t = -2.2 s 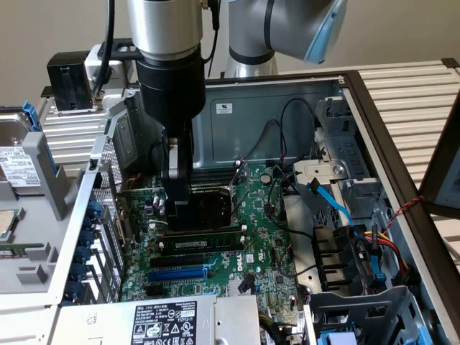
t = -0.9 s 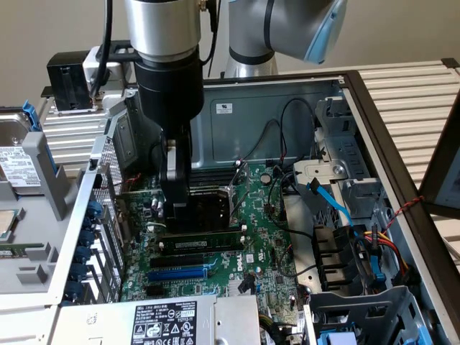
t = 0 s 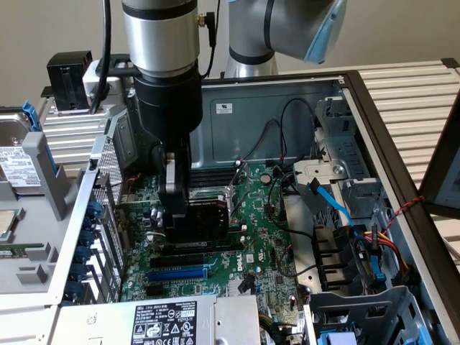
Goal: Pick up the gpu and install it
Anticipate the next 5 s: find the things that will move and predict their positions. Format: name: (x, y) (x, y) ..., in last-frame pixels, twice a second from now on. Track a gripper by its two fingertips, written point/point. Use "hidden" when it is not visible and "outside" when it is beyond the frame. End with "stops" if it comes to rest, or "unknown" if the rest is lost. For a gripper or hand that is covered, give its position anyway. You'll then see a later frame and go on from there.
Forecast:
black graphics card: (177, 221) (175, 224) (174, 227) (173, 233) (173, 238) (173, 241) (173, 242) (172, 243) (172, 241) (172, 240) (171, 245)
black robot gripper: (176, 226)/(177, 217) (175, 228)/(175, 220) (174, 232)/(174, 224) (172, 239)/(173, 230) (172, 244)/(173, 235) (172, 247)/(173, 238) (172, 248)/(172, 239) (171, 249)/(171, 241) (170, 248)/(171, 239) (170, 247)/(171, 238) (169, 251)/(170, 243)

